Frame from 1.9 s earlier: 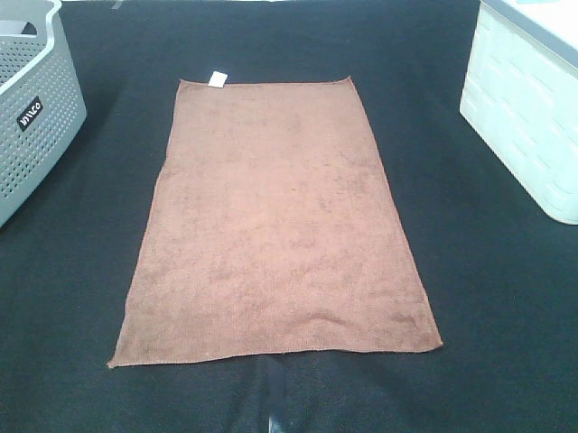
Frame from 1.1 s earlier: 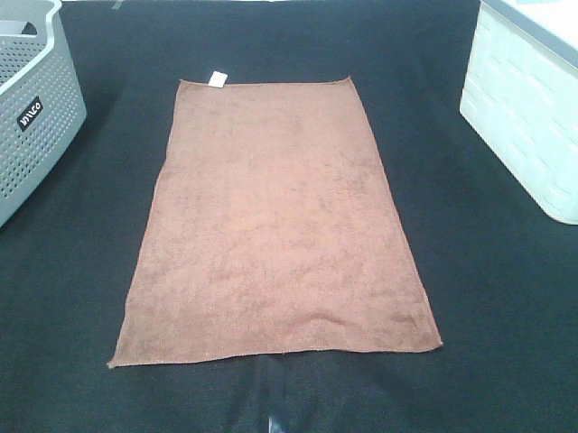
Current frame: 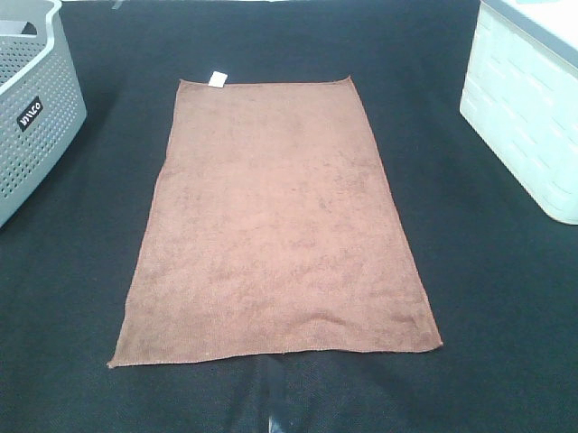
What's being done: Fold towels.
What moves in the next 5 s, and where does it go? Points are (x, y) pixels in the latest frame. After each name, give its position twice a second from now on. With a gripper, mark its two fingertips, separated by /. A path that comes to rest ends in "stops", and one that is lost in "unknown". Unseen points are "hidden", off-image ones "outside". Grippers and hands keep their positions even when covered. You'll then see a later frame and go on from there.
left gripper: outside outside outside outside outside outside (42, 195)/(0, 226) (85, 234)/(32, 263) (138, 277)/(84, 303) (165, 279)/(116, 307) (191, 278)/(154, 302)
right gripper: outside outside outside outside outside outside (564, 259)/(576, 290) (494, 269)/(545, 297) (435, 282)/(500, 309) (416, 290)/(474, 316) (363, 285)/(413, 305)

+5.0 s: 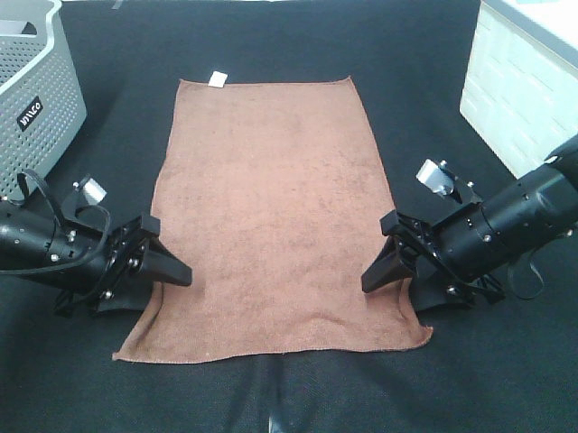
orange towel: (275, 233) (277, 233) (272, 256) (267, 281) (268, 222) (268, 182) (268, 160) stops
left gripper: (191, 278)/(154, 302) (173, 302)/(167, 307) (139, 329)/(135, 333) (111, 358)/(107, 363) (141, 256)/(137, 261) (169, 153)/(164, 157) (184, 99)/(180, 103) (190, 93)/(186, 97) (205, 92)/(180, 106) (209, 104)/(172, 122) (206, 120)/(164, 139)
right gripper: (363, 285)/(413, 305) (386, 300)/(394, 304) (412, 340)/(417, 343) (431, 376)/(437, 379) (403, 243)/(407, 246) (376, 142)/(380, 145) (354, 103)/(358, 106) (346, 105)/(351, 108) (336, 99)/(367, 106) (337, 100)/(379, 111) (342, 106)/(387, 120)

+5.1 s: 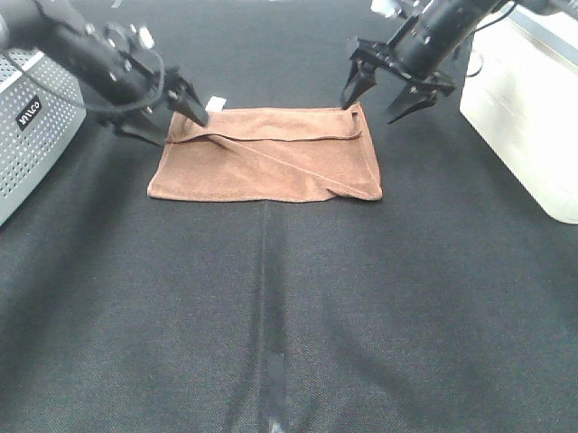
orange towel: (267, 155) (267, 155) (267, 155) (267, 155) (267, 155) (267, 155) (266, 156) (259, 160) (259, 182) (259, 176) (257, 170)
left gripper: (206, 122)/(163, 142) (179, 123)/(127, 140) (173, 133)/(120, 151) (168, 144)/(115, 163) (169, 158)/(116, 177) (181, 178)/(138, 194) (172, 184)/(149, 193) (147, 189)/(137, 193) (131, 207)/(127, 209) (140, 171)/(136, 174) (146, 150)/(142, 152)
right gripper: (343, 106)/(388, 121) (357, 162)/(404, 176) (357, 167)/(404, 180) (356, 169)/(403, 181) (354, 167)/(402, 179) (352, 172)/(393, 184) (355, 177)/(382, 185) (365, 180)/(376, 183) (377, 203)/(382, 203) (373, 175)/(378, 175) (362, 157)/(367, 158)

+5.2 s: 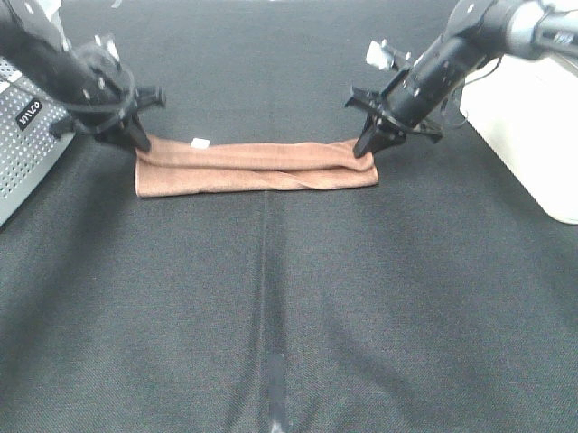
orange towel: (256, 167) (256, 169) (260, 169) (264, 170) (213, 162) (243, 162) (262, 165) (265, 163) (265, 164) (269, 165) (269, 166)
left gripper: (148, 147)/(144, 149) (168, 150)/(122, 164) (176, 159)/(147, 169) (183, 170)/(176, 173) (141, 135)/(136, 139) (227, 122)/(223, 125) (296, 121)/(251, 140) (275, 72)/(222, 90) (198, 51)/(146, 70) (191, 58)/(139, 73) (184, 62)/(129, 75)
right gripper: (356, 154)/(360, 155) (341, 151)/(377, 164) (340, 149)/(381, 163) (340, 147)/(383, 162) (341, 145)/(385, 160) (345, 117)/(390, 132) (344, 114)/(390, 133) (312, 106)/(355, 130) (236, 116)/(277, 142) (281, 137)/(321, 161) (312, 144)/(353, 165)

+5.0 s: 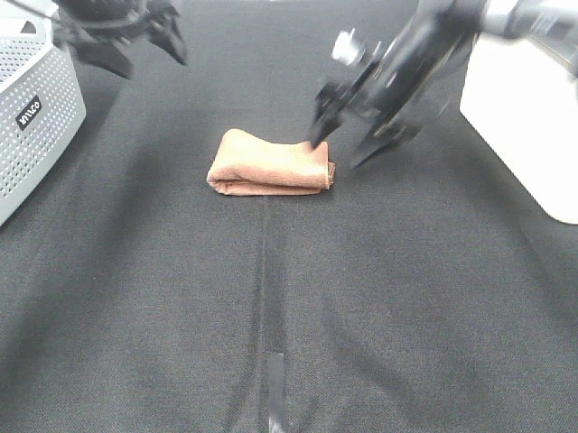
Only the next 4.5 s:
left gripper: (184, 62)/(129, 75) (126, 34)/(57, 34) outside outside outside outside outside outside outside outside
right gripper: (312, 144)/(353, 165) (365, 73)/(420, 81) (459, 96)/(533, 99) outside outside outside outside outside outside outside

